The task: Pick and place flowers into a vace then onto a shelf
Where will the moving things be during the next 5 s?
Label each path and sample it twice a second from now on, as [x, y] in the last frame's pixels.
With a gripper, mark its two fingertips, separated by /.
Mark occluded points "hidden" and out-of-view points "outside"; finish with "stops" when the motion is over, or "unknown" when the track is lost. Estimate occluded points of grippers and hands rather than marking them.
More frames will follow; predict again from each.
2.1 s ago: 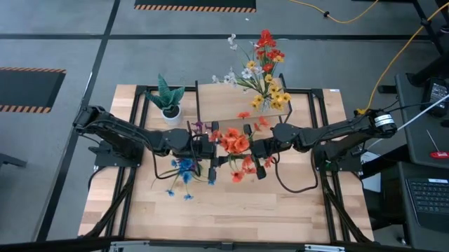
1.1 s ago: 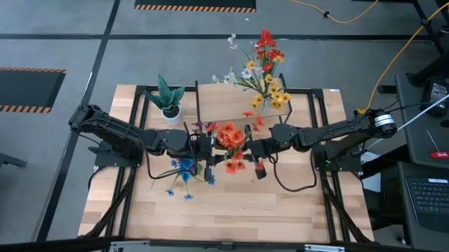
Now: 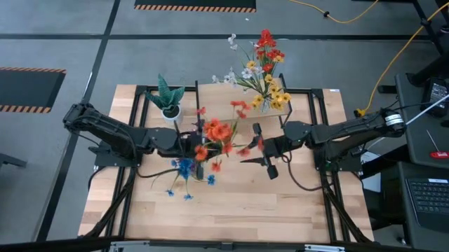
orange flower bunch: [221, 137] [194, 134] [173, 131] [151, 139] [140, 157] [154, 173] [174, 174] [180, 167] [186, 163] [190, 164] [194, 165]
blue flower bunch: [186, 172] [186, 172] [186, 170] [187, 168] [187, 167] [188, 166] [190, 163] [190, 160] [190, 158] stops
purple flower bunch: [195, 142] [195, 142] [193, 142] [191, 142] [190, 142] [190, 142] [190, 142] [189, 142] [187, 143] [185, 144] [183, 145]
robot's left gripper: [230, 149]/[230, 150] [206, 142]/[206, 143] [187, 130]/[187, 130] [177, 146]/[177, 146] [163, 161]/[163, 161] [174, 175]/[174, 175] [191, 170]/[191, 170] [192, 164]/[193, 164] [193, 164]/[193, 164] [197, 165]/[197, 165] [198, 167]/[198, 167]
robot's right gripper: [240, 162]/[237, 154] [245, 156]/[245, 156] [246, 158]/[246, 158] stops

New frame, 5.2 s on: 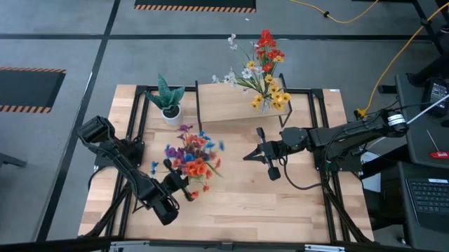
orange flower bunch: [196, 165] [193, 166] [190, 167] stops
robot's left gripper: [197, 167]/[197, 167] [196, 168]/[197, 168] [196, 167]/[197, 170] [193, 166]/[196, 172] [194, 166]/[195, 169] [193, 168]/[194, 169] [192, 165]/[194, 170] [190, 167]/[193, 174] [188, 170]/[191, 177] [185, 180]/[187, 186] [174, 196]/[175, 198]

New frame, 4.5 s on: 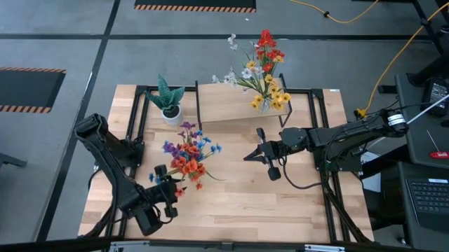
robot's left gripper: [185, 180]/[187, 186] [174, 196]/[175, 198] [169, 207]/[169, 207] [166, 207]/[166, 207] [164, 194]/[164, 194] [166, 175]/[166, 175] [167, 168]/[167, 168] [170, 167]/[170, 168] [174, 167]/[177, 173] [178, 165]/[184, 174] [183, 165]/[189, 174]

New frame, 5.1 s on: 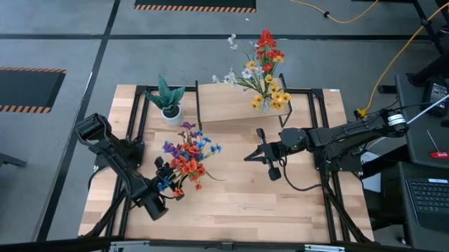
orange flower bunch: [188, 167] [188, 167] [190, 169] [192, 170] [197, 162] [202, 151] [208, 139] [209, 116] [211, 92] [216, 75] [220, 77]
blue flower bunch: [189, 159] [190, 160] [192, 161] [193, 163] [197, 155] [202, 145] [207, 134] [208, 114] [209, 93] [212, 77] [215, 78]
purple flower bunch: [182, 143] [182, 143] [184, 145] [186, 147] [191, 138] [198, 126] [204, 114] [203, 94] [202, 74] [204, 59] [206, 62]
green glass vase: [194, 168] [194, 168] [194, 168] [194, 168] [196, 160] [199, 151] [201, 141] [205, 125] [209, 108] [213, 97] [215, 99]
robot's left gripper: [184, 164]/[190, 173] [189, 163]/[194, 171] [191, 161]/[197, 169] [195, 163]/[198, 167] [195, 162]/[198, 166] [193, 148]/[197, 152] [208, 138]/[211, 143] [217, 112]/[220, 117] [213, 89]/[218, 93] stops
robot's right gripper: [245, 160]/[245, 160] [245, 160]/[245, 160] [245, 160]/[245, 160] [245, 160]/[245, 160] [245, 161]/[245, 161] [245, 161]/[245, 161] [245, 161]/[245, 161] [254, 159]/[254, 159] stops

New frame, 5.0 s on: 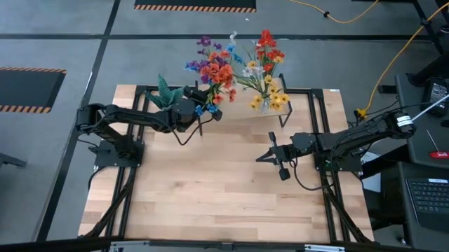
robot's left gripper: [214, 89]/[218, 92] [211, 90]/[216, 93] [213, 91]/[219, 96] [212, 90]/[221, 98] [209, 94]/[218, 102] [202, 94]/[212, 103] [210, 118]/[216, 129] [201, 130]/[202, 133] [183, 129]/[183, 129] [180, 127]/[180, 127] [180, 125]/[180, 125]
robot's right gripper: [256, 161]/[256, 161] [256, 161]/[256, 161] [256, 161]/[256, 161] [256, 161]/[256, 161] [257, 161]/[256, 161] [257, 161]/[256, 161] [257, 161]/[256, 161] [256, 161]/[256, 160] [256, 154]/[256, 154] [276, 142]/[276, 142] [282, 147]/[282, 147]

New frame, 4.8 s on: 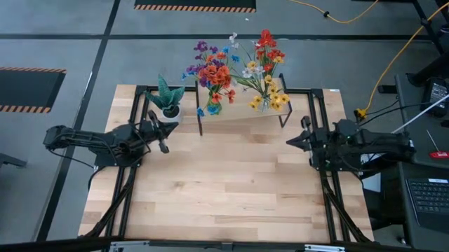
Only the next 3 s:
robot's right gripper: [286, 142]/[286, 142] [282, 149]/[282, 149] [282, 147]/[282, 147] [281, 147]/[281, 147] [281, 147]/[281, 147] [283, 151]/[283, 150] [283, 151]/[283, 150]

